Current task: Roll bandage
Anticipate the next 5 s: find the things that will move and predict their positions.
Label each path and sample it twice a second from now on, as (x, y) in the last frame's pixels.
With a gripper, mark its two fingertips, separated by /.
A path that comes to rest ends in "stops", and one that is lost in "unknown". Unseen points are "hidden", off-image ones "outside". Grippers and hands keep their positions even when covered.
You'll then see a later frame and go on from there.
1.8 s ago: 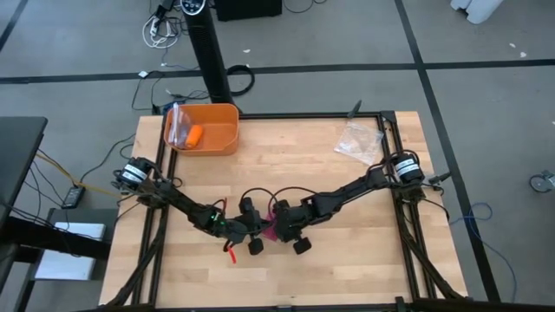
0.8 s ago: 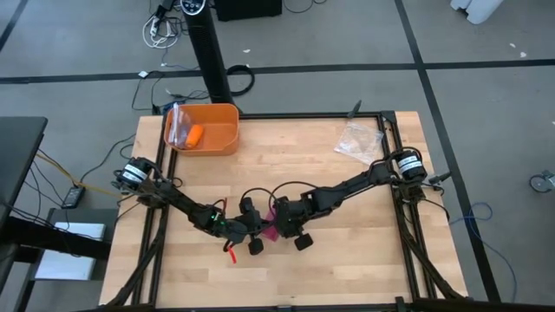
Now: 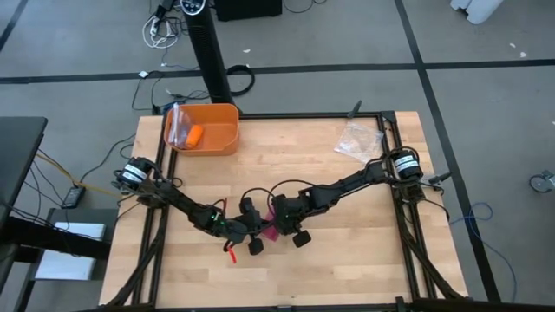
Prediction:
robot's left gripper: (272, 223)/(272, 223) (272, 223)/(272, 223) (272, 223)/(272, 223) (272, 223)/(272, 223) (269, 217)/(269, 217) (263, 215)/(263, 216) (264, 219)/(264, 219) (268, 222)/(268, 222) (260, 211)/(260, 211) (268, 223)/(268, 223) (271, 225)/(271, 226)
robot's right gripper: (280, 231)/(278, 228) (281, 232)/(281, 231) (279, 232)/(279, 231) (271, 222)/(271, 222) (271, 220)/(271, 220) (273, 216)/(273, 216) (279, 223)/(279, 223) (284, 227)/(284, 227) (284, 229)/(284, 229) (285, 227)/(285, 227) (274, 218)/(274, 218)

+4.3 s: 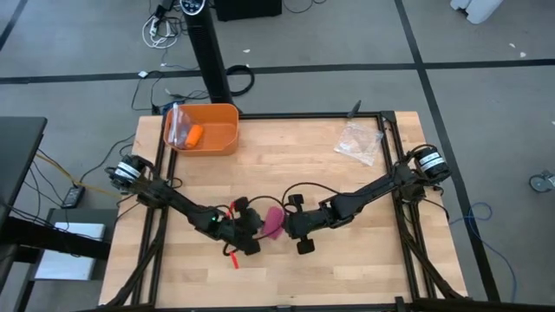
robot's left gripper: (265, 222)/(265, 222) (271, 224)/(271, 225) (273, 227)/(273, 228) (274, 227)/(274, 227) (280, 226)/(280, 226) (281, 226)/(281, 227) (278, 257)/(278, 257) (256, 259)/(255, 259) (244, 237)/(244, 237) (238, 232)/(238, 232) (239, 228)/(239, 228)
robot's right gripper: (283, 227)/(283, 227) (279, 222)/(279, 222) (272, 216)/(272, 216) (281, 219)/(281, 219) (293, 223)/(293, 223) (296, 223)/(296, 223) (292, 224)/(292, 224) (292, 234)/(292, 234) (295, 234)/(295, 234) (300, 232)/(300, 231) (317, 211)/(318, 206)

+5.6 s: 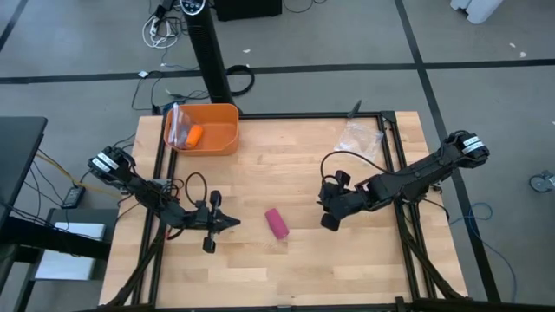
clear zip bag: (359, 143) (359, 143) (359, 143) (359, 143) (359, 143) (356, 146) (332, 167) (315, 191) (298, 215) stops
robot's left gripper: (240, 222)/(240, 223) (240, 223)/(240, 223) (240, 223)/(240, 223) (241, 223)/(240, 224) (241, 222)/(241, 223) (241, 222)/(241, 223) (242, 218)/(242, 219) (254, 224)/(254, 225) (275, 221)/(276, 228) (285, 205)/(286, 213) (288, 211)/(288, 215)
robot's right gripper: (317, 202)/(319, 196) (332, 199)/(334, 193) (344, 185)/(346, 177) (348, 162)/(351, 156) (350, 157)/(354, 151) (355, 161)/(356, 160) (339, 181)/(339, 181) (323, 211)/(323, 211) (316, 214)/(316, 214) stops

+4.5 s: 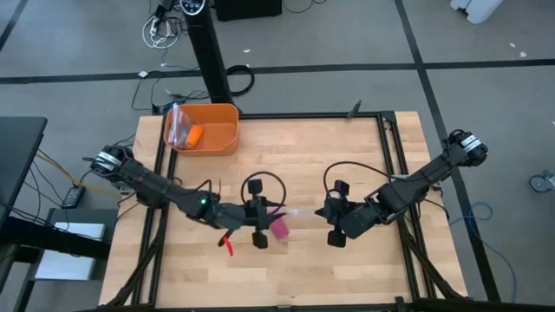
clear zip bag: (298, 217) (298, 218) (298, 218) (298, 219) (297, 219) (300, 219) (295, 223) (286, 222) (286, 218) (285, 213) (283, 214)
robot's left gripper: (285, 205)/(286, 213) (288, 211)/(288, 215) (292, 213)/(292, 214) (290, 214)/(290, 218) (290, 215)/(290, 217) (288, 212)/(288, 212) (282, 221)/(282, 221) (270, 211)/(270, 211) (269, 204)/(269, 204) stops
robot's right gripper: (316, 213)/(316, 213) (316, 213)/(316, 213) (315, 213)/(315, 213) (315, 214)/(315, 214) (314, 214)/(314, 214) (322, 219)/(324, 209) (327, 231)/(328, 221) (314, 231)/(314, 222) (308, 234)/(308, 227) (310, 223)/(313, 213) (301, 217)/(301, 216)

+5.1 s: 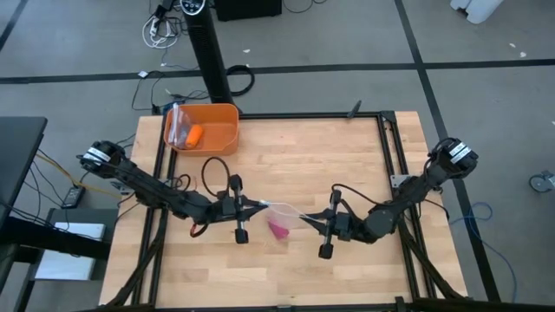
clear zip bag: (283, 215) (282, 217) (281, 219) (279, 218) (277, 217) (277, 216) (274, 215) (270, 213) (270, 216) stops
robot's right gripper: (300, 216)/(300, 215) (289, 209)/(289, 208) (303, 217)/(305, 211) (296, 217)/(296, 216) (279, 213)/(279, 213) (279, 214)/(280, 212) (280, 222)/(280, 219) (276, 216)/(276, 214) (272, 211)/(273, 207) (268, 214)/(270, 207) (270, 216)/(272, 207)

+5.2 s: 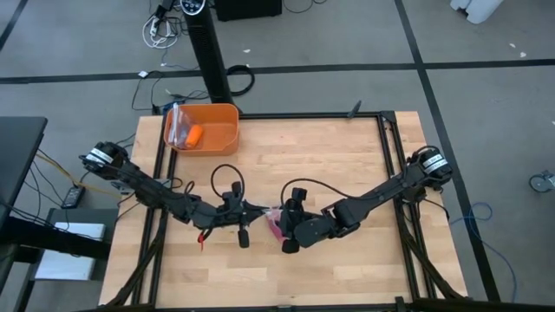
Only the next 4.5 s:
clear zip bag: (274, 219) (268, 213) (266, 211) (271, 213) (275, 212) (273, 209) (273, 207) (276, 207) (281, 209) (283, 214)
robot's left gripper: (269, 209)/(269, 209) (270, 209)/(270, 210) (271, 211)/(271, 211) (270, 206)/(270, 206) (262, 199)/(262, 199) (260, 199)/(260, 199) (259, 199)/(259, 199) (259, 199)/(259, 201) (257, 199)/(258, 206) (257, 204)/(257, 211)
robot's right gripper: (271, 220)/(273, 208) (276, 215)/(277, 209) (275, 214)/(274, 208) (278, 223)/(278, 212) (297, 212)/(300, 199) (301, 221)/(307, 208) (296, 220)/(298, 212) (296, 209)/(296, 209) (305, 210)/(305, 210) (305, 217)/(305, 217)

